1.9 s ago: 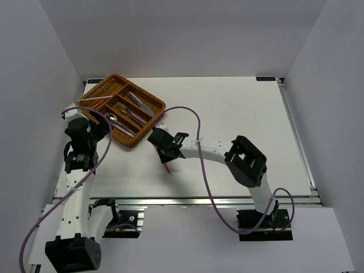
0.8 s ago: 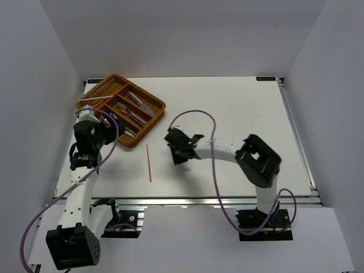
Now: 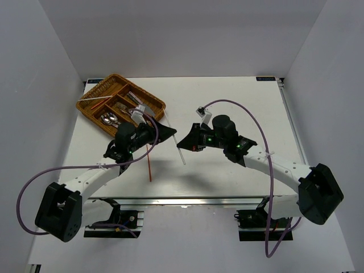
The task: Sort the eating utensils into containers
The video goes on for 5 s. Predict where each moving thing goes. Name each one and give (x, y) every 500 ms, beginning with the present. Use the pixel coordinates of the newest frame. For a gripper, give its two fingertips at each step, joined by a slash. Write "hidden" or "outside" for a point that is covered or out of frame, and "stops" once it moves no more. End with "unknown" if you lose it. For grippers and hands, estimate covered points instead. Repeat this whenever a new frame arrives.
white chopstick: (175, 137) (157, 110) (129, 90) (105, 83) (95, 89) (92, 99) (93, 100) hidden hidden hidden (102, 102)
white chopstick: (95, 98) (95, 98) (95, 98) (95, 98) (95, 98) (95, 98) hidden hidden hidden hidden (102, 104)
robot's left gripper: (170, 132)/(176, 130) (175, 111)/(175, 111) (107, 76)/(108, 76) (105, 81)/(105, 81) (92, 74)/(92, 74) (83, 82)/(95, 84) (76, 64)/(93, 63) (85, 76)/(101, 75) (102, 65)/(120, 59) (130, 142)/(146, 137) (145, 169)/(157, 167)
robot's right gripper: (177, 145)/(177, 145) (183, 138)/(193, 138) (201, 152)/(213, 150) (202, 159)/(213, 157) (201, 162)/(213, 159) (201, 163)/(212, 161) (201, 161)/(213, 159) (201, 162)/(213, 160) (177, 161)/(192, 156) (199, 151)/(217, 149) (209, 157)/(226, 156)

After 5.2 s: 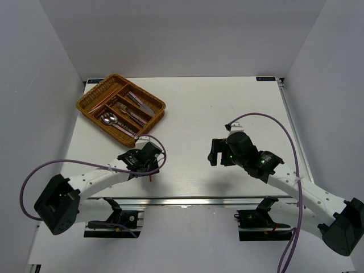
orange chopstick: (149, 163) (150, 162) (157, 158) (163, 157) (179, 155) (175, 155) (156, 163) (152, 165) stops
robot's left gripper: (146, 170)/(155, 169) (150, 166)/(153, 165) (157, 163)/(158, 163) (163, 163)/(165, 163) (178, 162)/(178, 162) (172, 160)/(172, 160) (152, 167)/(152, 167) (152, 166)/(152, 166) (147, 164)/(154, 167) (147, 171)/(154, 173) (145, 172)/(151, 174)

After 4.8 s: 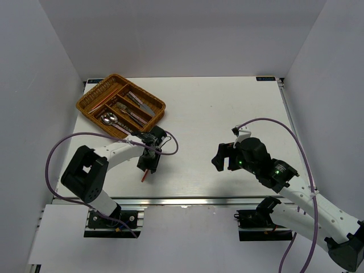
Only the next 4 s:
orange chopstick: (151, 165) (152, 165) (153, 158) hidden (109, 83) hidden hidden (106, 100) (106, 100)
robot's left gripper: (145, 170)/(152, 172) (150, 174)/(150, 175) (150, 170)/(150, 170) (139, 125)/(139, 125) (103, 90)/(103, 90) (97, 94)/(97, 94) (89, 96)/(97, 99) (97, 64)/(119, 63) (62, 138)/(84, 126)
robot's right gripper: (212, 160)/(229, 156) (213, 160)/(229, 156) (213, 160)/(229, 156) (212, 159)/(228, 154) (209, 159)/(225, 154) (207, 163)/(221, 157) (206, 163)/(220, 157) (213, 150)/(231, 146) (254, 133)/(277, 134)

